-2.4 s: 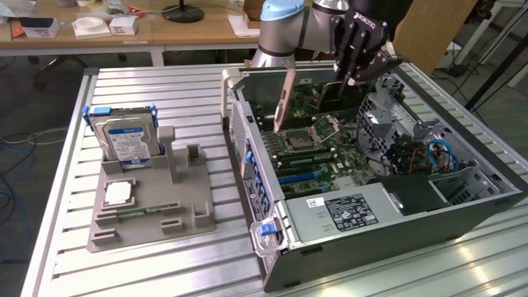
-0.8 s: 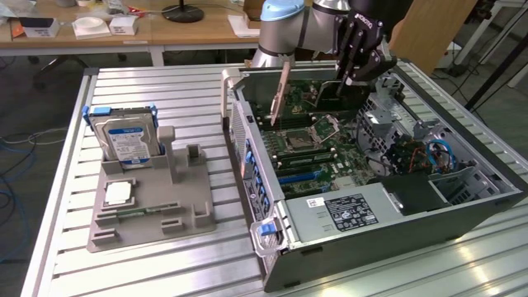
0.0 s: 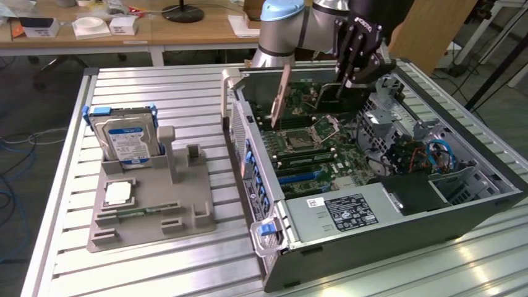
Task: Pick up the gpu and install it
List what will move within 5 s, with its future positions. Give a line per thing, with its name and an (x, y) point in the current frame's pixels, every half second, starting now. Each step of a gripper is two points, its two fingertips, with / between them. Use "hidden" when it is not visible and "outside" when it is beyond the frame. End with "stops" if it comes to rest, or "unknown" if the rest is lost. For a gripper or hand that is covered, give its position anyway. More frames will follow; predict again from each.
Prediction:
graphics card: (321, 98) (321, 100) (322, 102) (322, 103) (322, 105) (322, 108) (321, 112) (320, 115) (319, 118) (318, 121) (318, 124)
gripper: (337, 91)/(341, 97) (337, 93)/(341, 99) (338, 96)/(342, 102) (338, 98)/(343, 104) (338, 98)/(342, 104) (338, 98)/(342, 105) (337, 101)/(341, 107) (336, 104)/(340, 110) (335, 108)/(339, 114) (334, 113)/(338, 119) (333, 116)/(337, 122)

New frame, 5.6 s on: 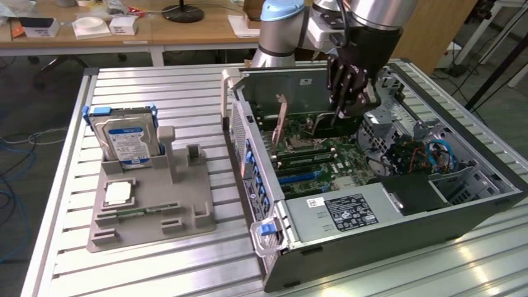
graphics card: (317, 126) (316, 129) (316, 131) (316, 133) (315, 136) (314, 140) (313, 144) (312, 148) (311, 151) (309, 154) (307, 156)
gripper: (332, 119)/(336, 125) (332, 119)/(336, 125) (332, 120)/(335, 126) (331, 124)/(334, 130) (329, 128)/(333, 135) (328, 132)/(331, 138) (327, 136)/(330, 143) (326, 141)/(329, 147) (325, 145)/(328, 151) (324, 146)/(327, 152) (322, 149)/(325, 155)

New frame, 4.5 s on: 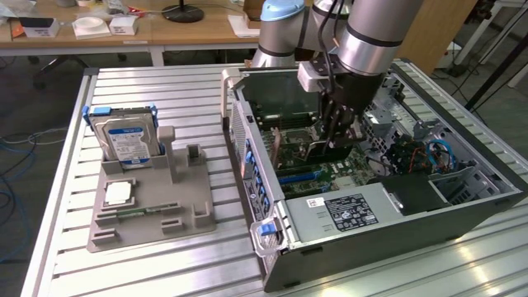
graphics card: (309, 154) (307, 156) (305, 158) (302, 160) (301, 161) (300, 162) (299, 162) (298, 163) (298, 164) stops
gripper: (324, 146)/(327, 152) (322, 149)/(325, 155) (318, 151)/(321, 157) (316, 152)/(319, 159) (314, 153)/(317, 160) (312, 154)/(315, 160) (312, 155)/(315, 161) (311, 155)/(314, 161) (311, 156)/(314, 162) stops

